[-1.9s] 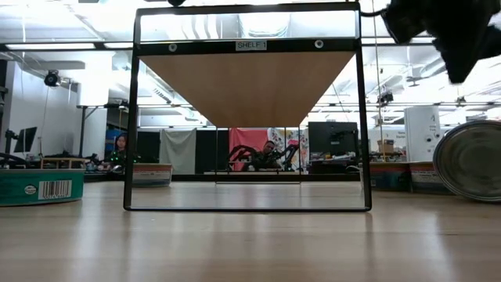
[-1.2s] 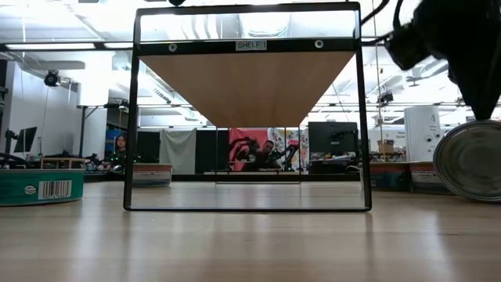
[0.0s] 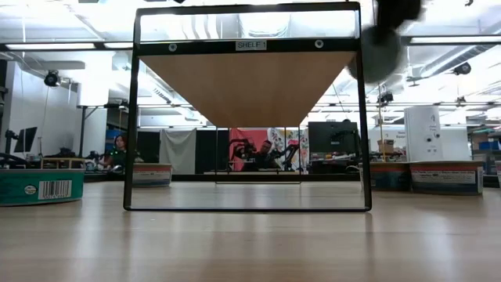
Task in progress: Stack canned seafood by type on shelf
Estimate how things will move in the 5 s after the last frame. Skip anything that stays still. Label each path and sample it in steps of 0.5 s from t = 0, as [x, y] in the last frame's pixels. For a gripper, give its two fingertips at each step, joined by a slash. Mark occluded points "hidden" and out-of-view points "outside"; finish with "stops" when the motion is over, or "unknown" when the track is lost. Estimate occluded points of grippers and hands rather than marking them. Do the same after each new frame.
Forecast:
robot's right gripper: [368, 55]/[371, 60] [299, 54]/[298, 52] [278, 83]/[277, 79] [276, 96]/[275, 92] [275, 104]/[274, 99] [276, 105]/[276, 100] [275, 107]/[276, 102] [279, 101]/[282, 96] [279, 41]/[285, 50] outside/[291, 16] outside/[293, 10]

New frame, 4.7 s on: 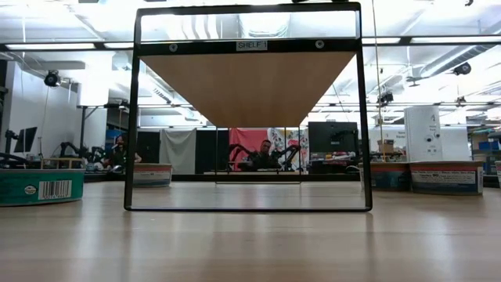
green tuna can: [35, 187] [35, 187] [35, 187] [35, 187] [35, 187] [35, 188] [30, 189] [17, 191] stops
wooden shelf with black frame: [249, 108] [249, 108] [249, 108] [249, 108] [249, 108] [249, 108] [253, 108] [263, 107] stops
robot's left gripper: outside outside [33, 93]/[33, 93] [17, 160]/[17, 160] [11, 163]/[11, 163] [28, 176]/[28, 176] outside outside outside outside outside
robot's right gripper: outside/[292, 10] outside/[293, 11] outside/[293, 12] [288, 9]/[294, 22] [290, 23]/[296, 34] [290, 24]/[296, 35] [290, 24]/[296, 34] [291, 24]/[297, 34] [295, 6]/[299, 18] outside outside

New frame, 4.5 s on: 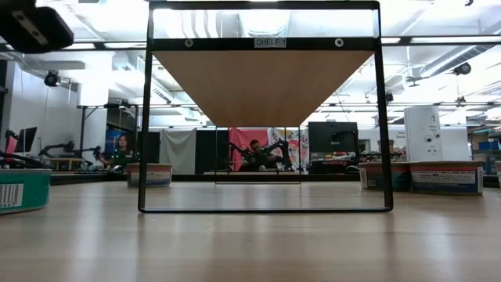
green tuna can: [14, 191] [14, 191] [14, 191] [14, 191] [14, 191] [14, 193] [13, 196] [14, 199] stops
robot's right gripper: outside outside outside outside outside [80, 57]/[82, 58] [228, 21]/[229, 22] outside outside [232, 53]/[233, 54] [152, 149]/[154, 150]

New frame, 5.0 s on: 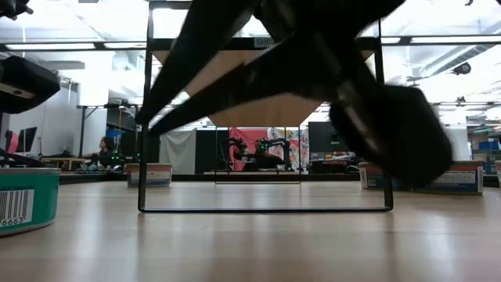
green tuna can: [16, 201] [17, 202] [30, 207] [38, 209] [38, 210] [39, 207] [39, 205] [37, 181] [25, 145] [23, 165] [23, 201]
robot's right gripper: [152, 149]/[154, 150] [134, 119]/[135, 120] [121, 111]/[122, 112] [131, 124]/[132, 125] [121, 110]/[123, 111] [113, 102]/[124, 115] [102, 96]/[153, 149] [82, 167]/[144, 221] [40, 121]/[115, 203] [15, 83]/[103, 186] [32, 113]/[119, 206]

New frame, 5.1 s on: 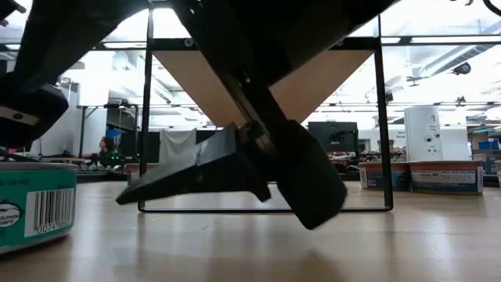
green tuna can: [23, 208] [26, 200] [28, 193] [27, 185] [27, 177] [34, 192] [33, 160] [33, 158] [36, 160] [40, 161] [42, 162]
robot's right gripper: [32, 116]/[122, 213] [19, 118]/[116, 223] [26, 125]/[117, 221] [31, 130]/[125, 226] [39, 133]/[127, 222] [42, 133]/[126, 219] [44, 135]/[128, 220] [35, 119]/[116, 206] [33, 121]/[113, 208] [33, 128]/[107, 207] [43, 140]/[93, 196]

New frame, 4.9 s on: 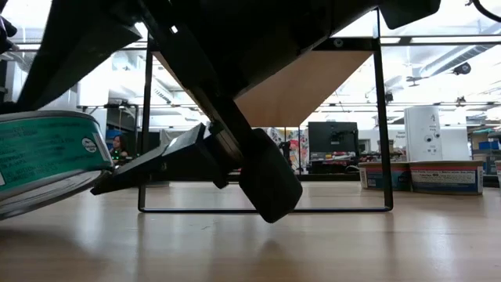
green tuna can: [42, 162] [40, 160] [37, 139] [19, 33] hidden hidden [229, 9] hidden hidden [233, 28] [245, 37]
robot's left gripper: outside outside outside outside outside outside outside [66, 12]/[60, 3] [102, 33]/[98, 26] [101, 53]/[98, 47] [113, 58]/[111, 53]
robot's right gripper: [37, 135]/[97, 201] [52, 150]/[83, 184] [46, 146]/[82, 185] outside/[43, 64] outside outside outside/[251, 1] outside outside/[257, 6] [248, 31]/[254, 47] [253, 52]/[263, 69]

